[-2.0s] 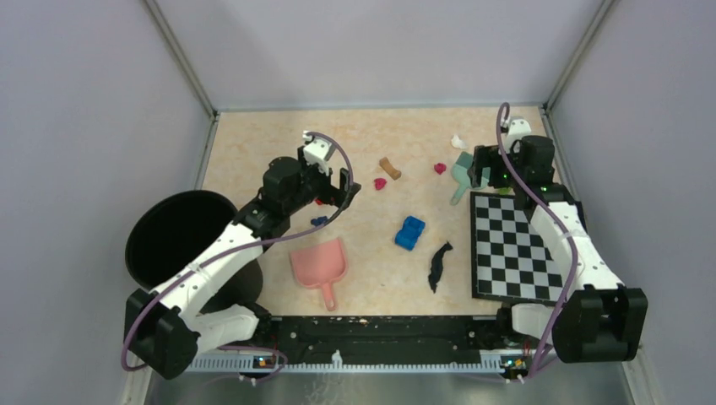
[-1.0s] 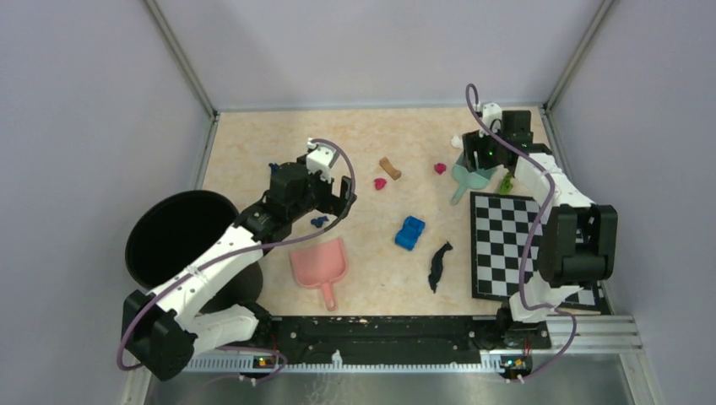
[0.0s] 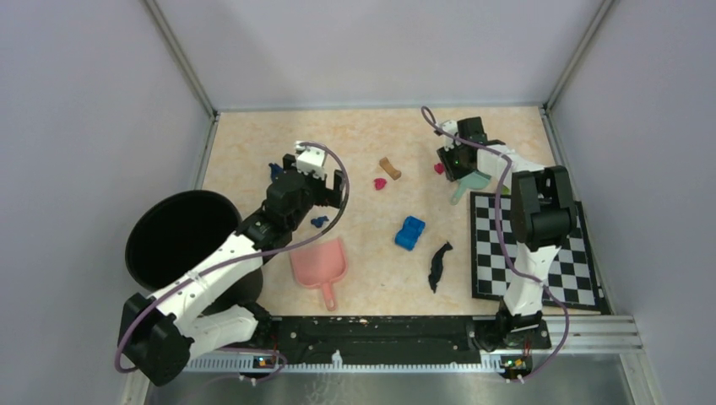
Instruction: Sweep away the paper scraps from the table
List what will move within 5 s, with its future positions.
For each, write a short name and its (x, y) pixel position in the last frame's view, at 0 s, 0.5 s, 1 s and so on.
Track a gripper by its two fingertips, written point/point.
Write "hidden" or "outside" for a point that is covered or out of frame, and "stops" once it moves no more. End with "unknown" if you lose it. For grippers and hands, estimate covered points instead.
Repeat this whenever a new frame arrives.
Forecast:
green hand brush: (469, 178) (470, 179) (470, 184) (459, 187) (457, 185) stops
robot's left gripper: (312, 170)/(343, 180) (330, 175)/(355, 188) (337, 174)/(360, 188) (349, 179)/(370, 189) (370, 190)/(390, 201) (368, 191)/(388, 203) (367, 195)/(387, 206) (367, 197)/(386, 208) stops
robot's right gripper: (448, 177)/(455, 173) (451, 175)/(455, 173) (452, 183)/(453, 182) (444, 169)/(445, 168) (451, 176)/(464, 172) (471, 175)/(478, 175) (470, 174)/(476, 174) (475, 176)/(481, 176) (476, 182)/(481, 183) (475, 184)/(483, 184) (471, 187)/(479, 187)

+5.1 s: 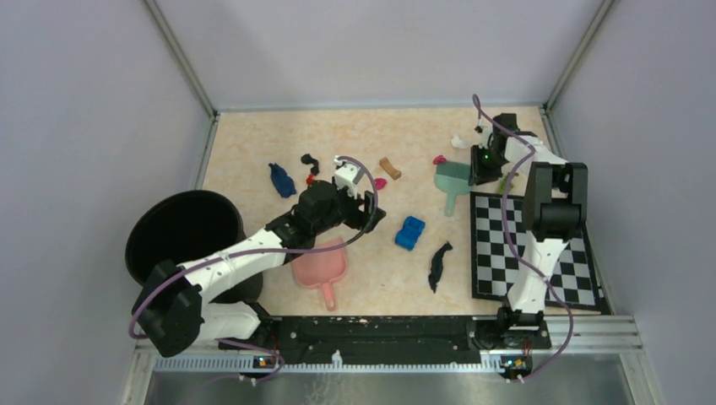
green hand brush: (452, 183) (443, 191) (445, 194) (444, 195) (444, 195) (444, 195) (440, 194) (430, 183) (413, 199) (408, 215) (406, 227)
small magenta paper scrap: (440, 160) (421, 169) (422, 170) (422, 170) (422, 170) (421, 170) (417, 170) hidden (417, 170) stops
robot's left gripper: (365, 202)/(385, 213) (364, 204)/(384, 214) (372, 207)/(391, 215) (373, 208)/(392, 214) (372, 208)/(391, 214) (372, 209)/(391, 215) (372, 211)/(392, 217) (383, 189)/(401, 206) (393, 196)/(398, 225) (403, 215)/(401, 240) (397, 216)/(396, 227)
robot's right gripper: (469, 184)/(476, 184) (464, 182)/(465, 182) (464, 171)/(469, 170) (449, 211)/(460, 205) (451, 211)/(460, 207) (452, 211)/(457, 209) (457, 207)/(460, 206) (444, 200)/(446, 199) (429, 215)/(430, 214) (423, 231)/(424, 230) (422, 236)/(422, 235)

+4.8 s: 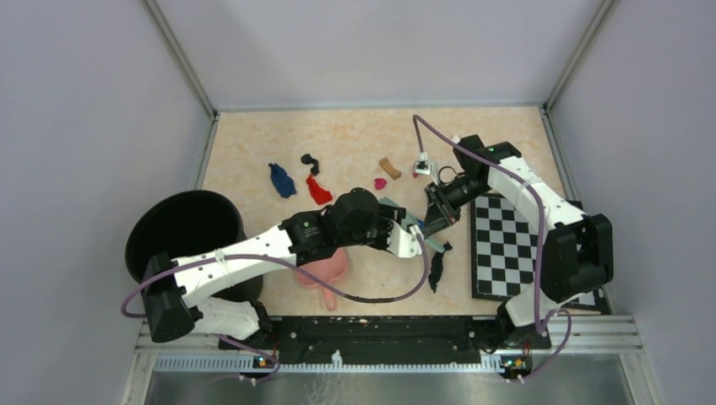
green hand brush: (407, 220) (404, 235) (397, 240) (394, 245) (397, 246) (396, 247) (407, 216) (416, 196) stops
pink dustpan: (320, 269) (320, 269) (320, 269) (320, 269) (320, 269) (320, 269) (320, 269) (320, 269) (331, 268) (346, 268) (352, 270)
robot's left gripper: (398, 212)/(397, 231) (395, 228)/(395, 232) (385, 250)/(385, 250) (384, 241)/(384, 241) (387, 238)/(387, 238) (384, 243)/(384, 243) (360, 229)/(374, 235) (342, 250)/(355, 254) (355, 258)/(357, 259) (379, 283)/(379, 283) (355, 260)/(371, 280)
robot's right gripper: (422, 236)/(423, 235) (423, 238)/(424, 237) (419, 222)/(422, 209) (424, 233)/(423, 217) (421, 234)/(420, 223) (419, 236)/(419, 234) (423, 203)/(424, 202) (439, 194)/(440, 193) stops

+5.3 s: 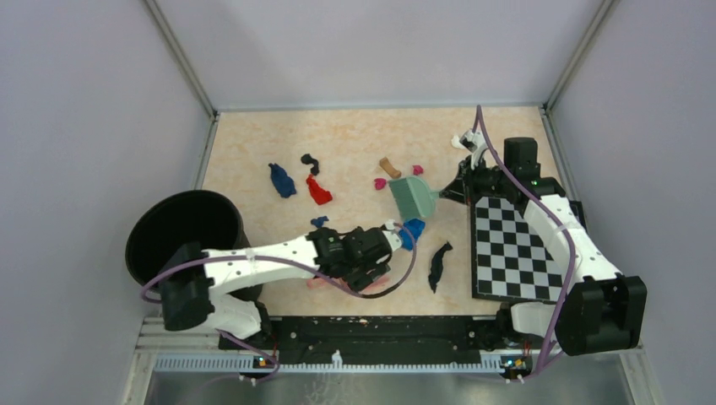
green hand brush: (417, 197) (417, 198) (417, 198) (417, 198) (417, 198) (418, 198) (418, 198) (419, 198) (439, 197) (461, 203) (454, 230)
pink dustpan: (354, 271) (354, 271) (354, 270) (355, 270) (374, 273) (385, 275) (385, 275) (385, 275) (393, 282) (405, 292) (413, 293)
robot's left gripper: (343, 258)/(359, 281) (342, 259)/(354, 283) (320, 238)/(335, 248) (334, 248)/(340, 252) (361, 255)/(363, 257) (362, 263)/(374, 276) (348, 276)/(360, 289) (348, 289)/(355, 296) (357, 298)/(363, 304) (365, 305)/(369, 312) (376, 302)/(380, 310)
robot's right gripper: (441, 193)/(443, 191) (441, 194)/(442, 193) (441, 194)/(442, 193) (441, 194)/(442, 193) (442, 194)/(443, 193) (442, 194)/(443, 193) (442, 194)/(444, 193) (442, 194)/(444, 193) (454, 184)/(455, 182) (477, 196)/(479, 195) (466, 218)/(468, 218)

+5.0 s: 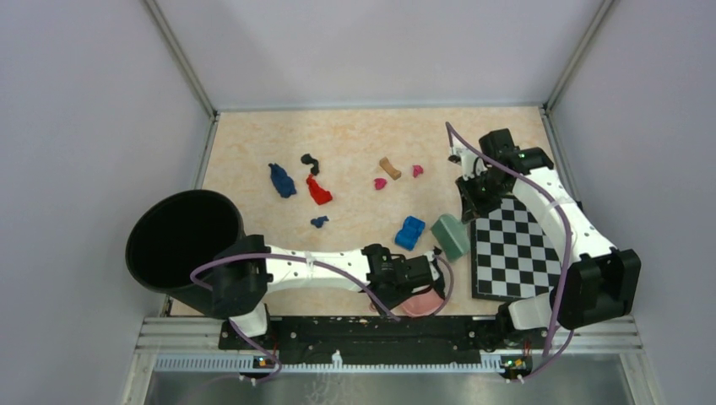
green hand brush: (453, 233) (458, 223) (472, 193) (502, 170) (526, 152) (504, 158) (482, 165) (469, 168) (469, 173) (467, 191) (459, 187)
pink dustpan: (414, 293) (425, 279) (426, 262) (429, 228) (433, 193) (434, 192) (437, 197) (438, 200) (435, 201) (430, 206) (417, 202)
bright blue paper scrap: (409, 233) (410, 231) (412, 228) (411, 229) (411, 232) (411, 232) (410, 232) (409, 233) (408, 235) (407, 236) (401, 246)
long black paper scrap: (439, 273) (436, 264) (423, 249) (431, 217) (440, 184) (446, 195) (452, 208) (454, 212) (455, 215) (456, 222) (449, 213)
green paper scrap: hidden hidden (507, 183) (507, 183) (507, 183) (492, 184) hidden hidden (432, 208) (424, 212) (412, 208)
robot's left gripper: (379, 302)/(383, 309) (397, 290)/(402, 297) (394, 283)/(399, 290) (416, 250)/(421, 257) (397, 209)/(402, 216) (403, 199)/(407, 205) (404, 205)/(408, 211) (407, 207)/(410, 213) (401, 208)/(405, 214) (393, 211)/(396, 218) (381, 208)/(384, 215)
robot's right gripper: (465, 220)/(467, 220) (466, 218)/(468, 217) (489, 181)/(491, 180) (520, 160)/(522, 159) (529, 142)/(532, 141) (511, 143)/(513, 142) (488, 153)/(491, 153) (481, 155)/(483, 154) (486, 156)/(488, 156) (475, 181)/(477, 180) (470, 173)/(472, 172)

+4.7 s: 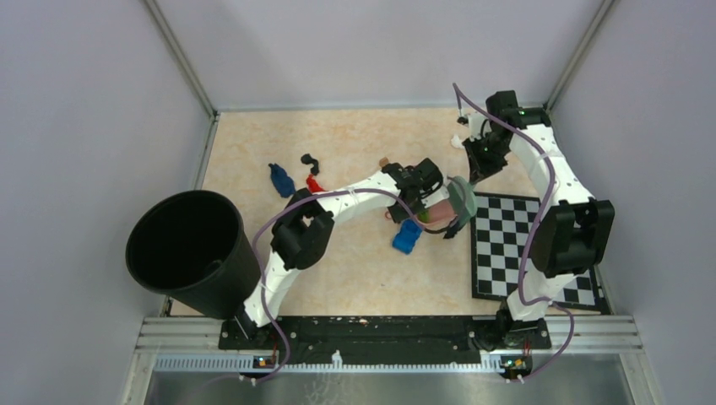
green hand brush: (463, 195) (455, 184) (445, 186) (435, 187) (433, 190) (425, 196) (418, 178) (429, 156) (438, 146) (433, 157) (429, 176)
pink dustpan: (428, 207) (410, 200) (401, 210) (391, 219) (379, 221) (381, 223) (393, 220) (400, 215) (402, 215) stops
bright blue paper scrap: (406, 236) (398, 252) (395, 258) (391, 264) stops
long black paper scrap: (455, 222) (445, 208) (433, 211) (422, 214) (418, 216) (415, 221) (412, 212) (423, 198) (435, 191) (437, 192) (435, 202)
green paper scrap: (423, 213) (405, 207) (398, 216) (390, 225) (383, 228) (388, 227) (394, 221) (398, 215) stops
robot's left gripper: (392, 212)/(395, 219) (374, 204)/(377, 210) (363, 222)/(367, 228) (357, 232)/(362, 237) (351, 227)/(356, 233) (346, 236)/(351, 242) (362, 231)/(366, 236) (366, 232)/(372, 238) (371, 227)/(376, 233) (365, 235)/(370, 241) (376, 228)/(381, 233)
robot's right gripper: (473, 182)/(475, 181) (464, 169)/(466, 168) (468, 154)/(470, 153) (452, 173)/(454, 173) (443, 178)/(445, 178) (436, 185)/(438, 184) (426, 172)/(427, 171) (444, 139)/(446, 138) (446, 137)/(447, 136) (434, 151)/(436, 149) (429, 173)/(431, 171)

